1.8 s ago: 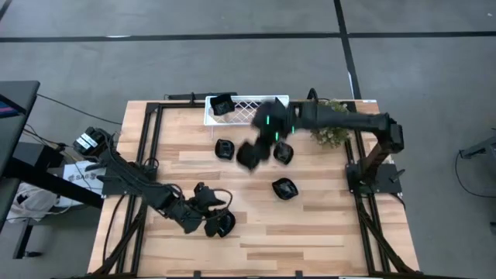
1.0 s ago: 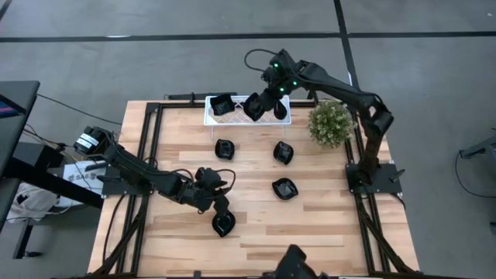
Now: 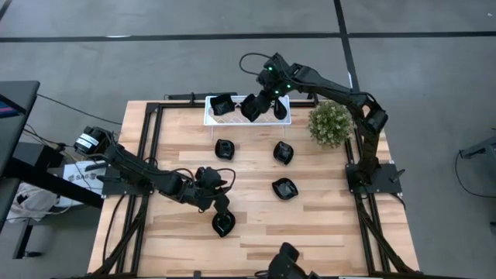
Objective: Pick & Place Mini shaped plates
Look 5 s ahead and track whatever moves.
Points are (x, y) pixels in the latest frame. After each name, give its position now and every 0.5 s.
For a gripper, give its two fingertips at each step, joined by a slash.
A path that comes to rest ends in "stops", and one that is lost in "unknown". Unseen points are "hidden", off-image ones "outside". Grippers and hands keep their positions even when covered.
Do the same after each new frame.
robot's left gripper: (227, 183)/(231, 188) (227, 183)/(231, 188) (228, 184)/(231, 189) (227, 187)/(231, 192) (226, 192)/(229, 197) (222, 197)/(226, 201) stops
robot's right gripper: (256, 101)/(256, 101) (254, 102)/(255, 101) (255, 107)/(258, 103) (260, 102)/(262, 98) (283, 114)/(286, 108) (301, 158)/(303, 152) (286, 192)/(289, 188) (289, 180)/(292, 177) (289, 186)/(292, 182) (286, 192)/(290, 189) (282, 194)/(286, 190)

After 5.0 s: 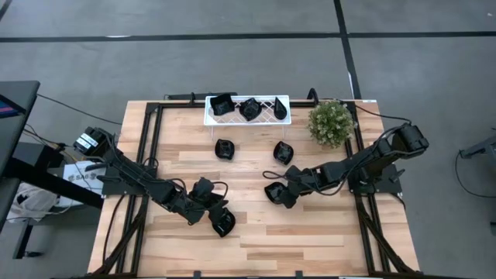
black leaf-shaped mini plate: (277, 193) (276, 196) (272, 197) (270, 187) (268, 176) (268, 180) (268, 187) (267, 193) stops
robot's left gripper: (225, 198)/(228, 202) (224, 198)/(228, 202) (224, 198)/(228, 202) (225, 198)/(229, 201) (232, 193)/(235, 196) (232, 193)/(235, 196) (232, 193)/(235, 196) (233, 195)/(236, 197) (241, 191)/(244, 193) (250, 188)/(252, 190) (254, 196)/(256, 198)
robot's right gripper: (282, 194)/(286, 190) (282, 194)/(285, 191) (282, 193)/(282, 193) (270, 183)/(270, 183) (273, 175)/(273, 175) (282, 187)/(282, 187) (278, 196)/(279, 196) (272, 198)/(277, 197) (276, 188)/(280, 186) (281, 189)/(283, 185) (281, 189)/(283, 185)

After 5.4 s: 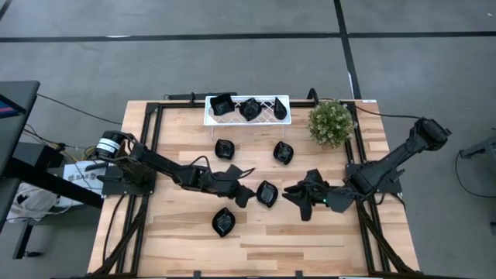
robot's left gripper: (252, 192)/(255, 195) (253, 186)/(256, 188) (253, 185)/(257, 187) (258, 189)/(261, 191) (257, 189)/(261, 192) (259, 188)/(262, 191) (257, 178)/(261, 182) (255, 185)/(259, 189) (255, 185)/(260, 190) (254, 188)/(259, 192) (255, 191)/(260, 195)

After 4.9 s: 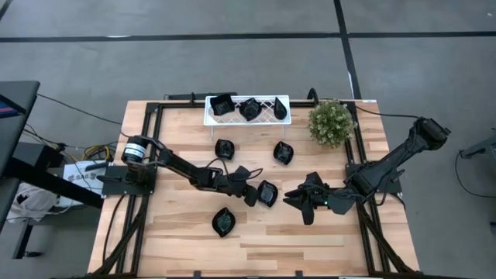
black leaf-shaped mini plate: (267, 194) (267, 194) (270, 195) (271, 196) (271, 198) (271, 201) (257, 195) (244, 146) (253, 111) (254, 107) (252, 104)
robot's left gripper: (255, 191)/(260, 195) (255, 191)/(260, 195) (260, 196)/(264, 199) (260, 196)/(264, 199) (261, 197)/(263, 198) (263, 196)/(263, 196) (250, 188)/(250, 189) (235, 143)/(235, 143) (239, 104)/(239, 104) (244, 105)/(244, 105) (242, 102)/(242, 102)
robot's right gripper: (284, 199)/(285, 195) (284, 199)/(285, 195) (284, 199)/(285, 195) (284, 199)/(285, 195) (284, 199)/(285, 195) (284, 199)/(285, 195) (284, 199)/(285, 195) (281, 193)/(283, 188) (275, 165)/(278, 160) (278, 162)/(280, 157) (278, 162)/(281, 157)

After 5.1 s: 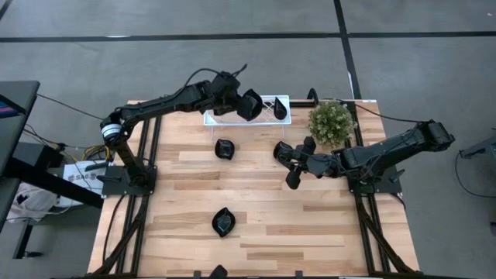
black leaf-shaped mini plate: (283, 153) (283, 153) (283, 153) (283, 153) (283, 153) (283, 153) (283, 153) (282, 153) (281, 153) (274, 165) (270, 187)
robot's left gripper: (241, 101)/(241, 101) (242, 101)/(242, 101) (241, 100)/(245, 102) (234, 120)/(238, 124) (218, 153)/(221, 156) stops
robot's right gripper: (279, 162)/(281, 157) (278, 162)/(281, 157) (278, 162)/(281, 157) (279, 162)/(282, 157) (280, 161)/(283, 155) (285, 164)/(288, 159) (282, 168)/(284, 162) (280, 167)/(283, 162) (280, 160)/(282, 156) (275, 172)/(275, 171) (273, 196)/(273, 196)

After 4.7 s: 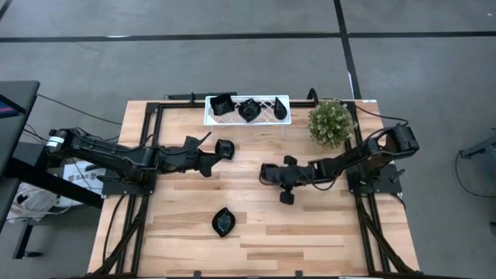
black leaf-shaped mini plate: (270, 174) (270, 195) (265, 205) (254, 181) (248, 142) (249, 112) stops
robot's left gripper: (220, 156)/(222, 158) (220, 157)/(222, 159) (221, 167)/(223, 170) (220, 177)/(221, 180) (219, 168)/(221, 171) (212, 154)/(212, 159) (208, 148)/(208, 153) stops
robot's right gripper: (272, 182)/(272, 182) (276, 206)/(276, 206) (269, 216)/(269, 216) (255, 193)/(255, 193) (246, 157)/(246, 157) (245, 118)/(245, 118) (241, 114)/(241, 114) (244, 115)/(245, 114) (244, 114)/(247, 112) (244, 112)/(246, 110) (237, 121)/(239, 118)

